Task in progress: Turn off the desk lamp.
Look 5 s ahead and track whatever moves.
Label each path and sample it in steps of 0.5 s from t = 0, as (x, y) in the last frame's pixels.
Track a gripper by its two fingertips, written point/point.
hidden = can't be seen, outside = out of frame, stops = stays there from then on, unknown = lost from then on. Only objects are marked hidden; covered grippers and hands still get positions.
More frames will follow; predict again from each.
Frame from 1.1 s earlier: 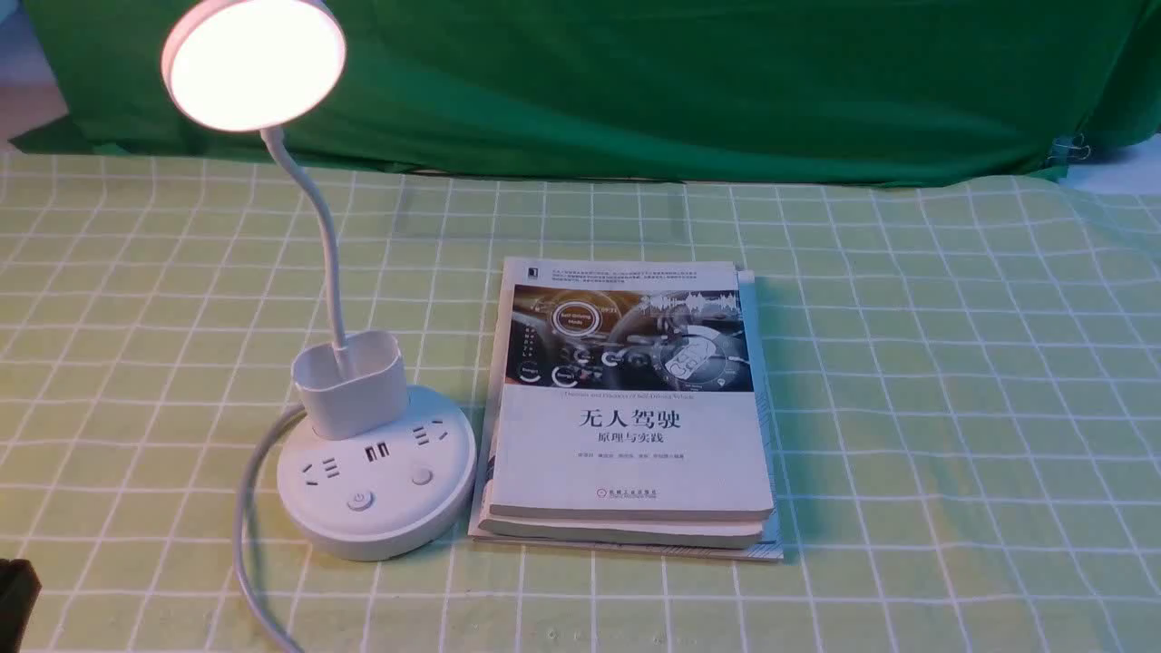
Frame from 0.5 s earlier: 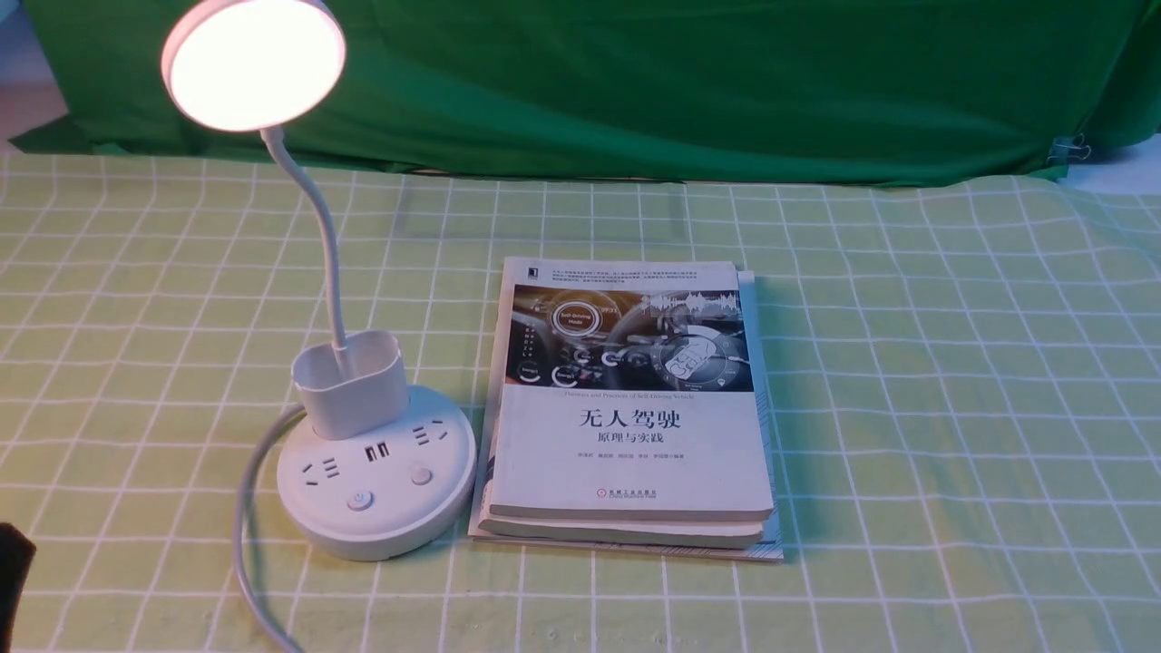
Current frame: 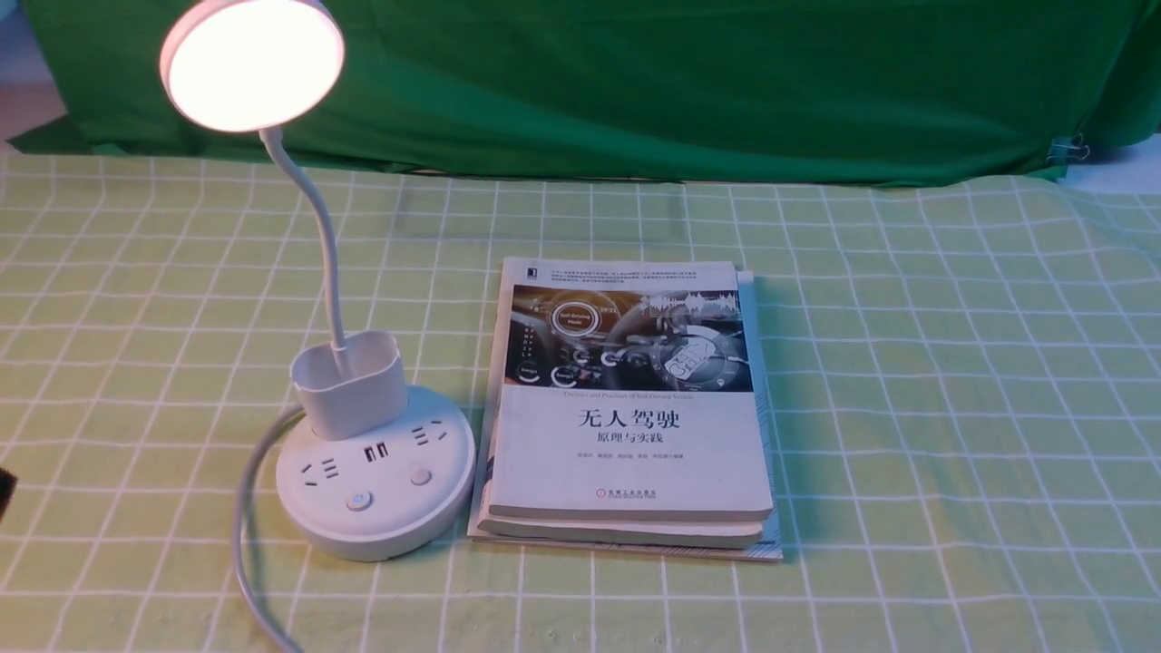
robot's left gripper: outside (211, 544)/(211, 544) (415, 518)/(416, 519) (421, 480)/(421, 480) (435, 483)/(435, 483) (428, 455)/(428, 455) (430, 484)/(431, 484) (428, 452)/(428, 453) (432, 487)/(432, 487) (381, 494)/(381, 494) (256, 489)/(256, 490)

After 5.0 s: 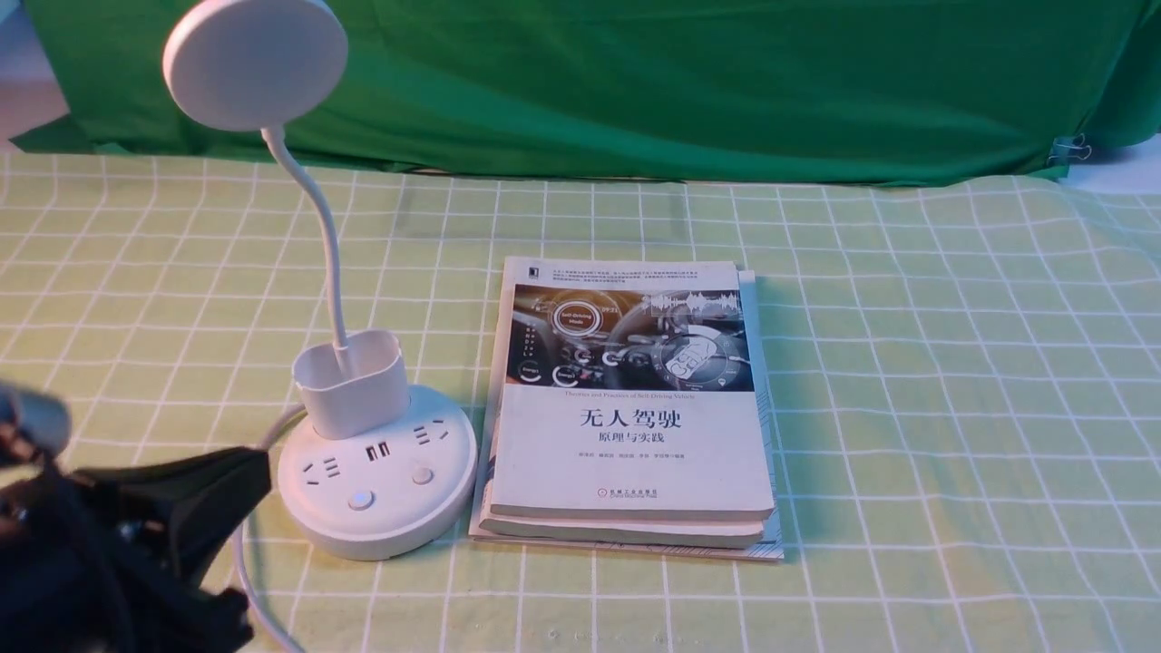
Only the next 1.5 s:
robot's left gripper: (256, 489)/(256, 490) (235, 547)/(235, 547) (39, 515)/(39, 515) (57, 599)/(57, 599)

